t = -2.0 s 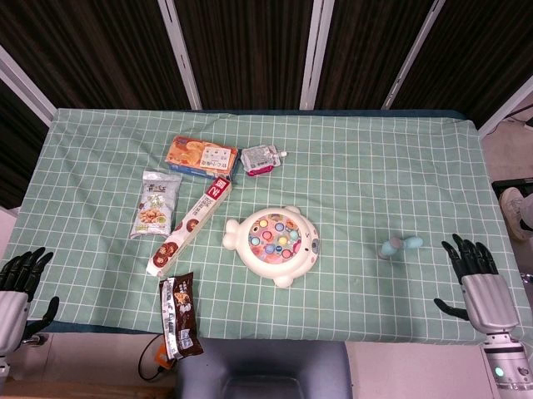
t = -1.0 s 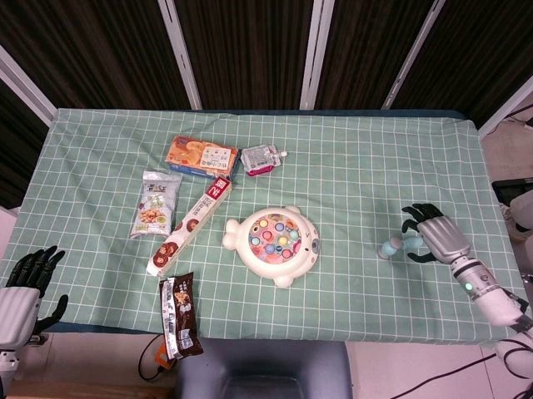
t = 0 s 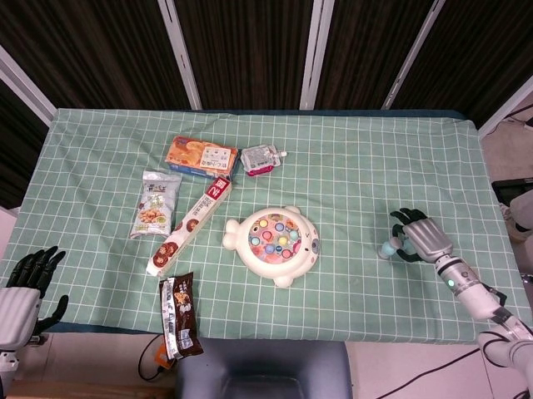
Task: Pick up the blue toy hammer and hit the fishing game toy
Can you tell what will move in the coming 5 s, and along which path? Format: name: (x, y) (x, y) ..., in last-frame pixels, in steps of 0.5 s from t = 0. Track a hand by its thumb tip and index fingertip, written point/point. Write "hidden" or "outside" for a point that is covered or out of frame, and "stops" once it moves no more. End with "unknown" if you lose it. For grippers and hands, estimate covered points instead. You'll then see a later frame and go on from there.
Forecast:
blue toy hammer: (398, 246) (398, 246) (396, 247) (395, 247) (393, 247) (391, 248) (389, 248) (388, 238) (370, 229) (319, 229) (277, 237)
right robot hand: (396, 250)/(395, 236) (396, 249)/(394, 236) (395, 250)/(393, 237) (394, 250)/(392, 237) (391, 250)/(391, 239) (389, 251)/(390, 240) (387, 251)/(389, 240) (385, 242)/(387, 230) (368, 234)/(369, 222) (320, 234)/(315, 219) (276, 241)/(269, 225)

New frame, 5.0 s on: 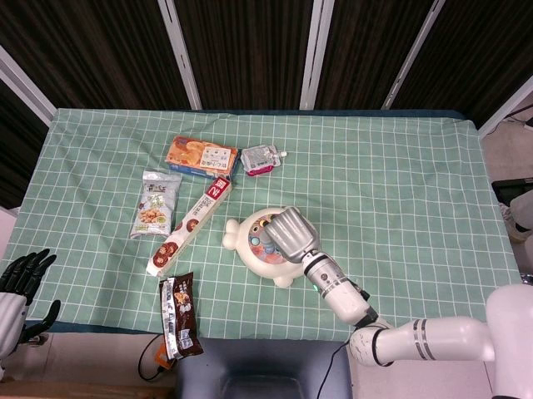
blue toy hammer: (275, 238) (278, 241) (277, 243) (279, 242) (285, 236) (292, 234) (294, 234) (303, 226) (304, 229) (306, 228) (347, 228)
right robot hand: (273, 242)/(266, 226) (277, 245)/(270, 230) (276, 247)/(269, 232) (278, 246)/(271, 231) (283, 240)/(276, 224) (290, 238)/(282, 222) (293, 238)/(285, 221) (302, 231)/(294, 213) (303, 234)/(295, 216) (305, 233)/(297, 214) (345, 233)/(341, 218)

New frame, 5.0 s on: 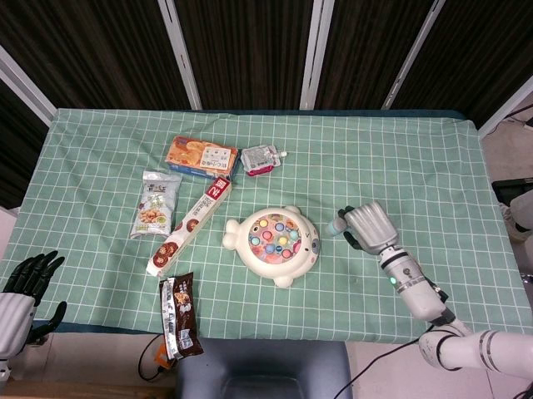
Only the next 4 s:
blue toy hammer: (347, 228) (368, 237) (365, 242) stops
right robot hand: (345, 233)/(341, 218) (364, 241)/(361, 226) (361, 246)/(359, 231) (361, 246)/(359, 232) (364, 247)/(360, 232) (368, 250)/(363, 232) (371, 252)/(364, 230) (392, 263)/(386, 211) (454, 295)/(469, 237)

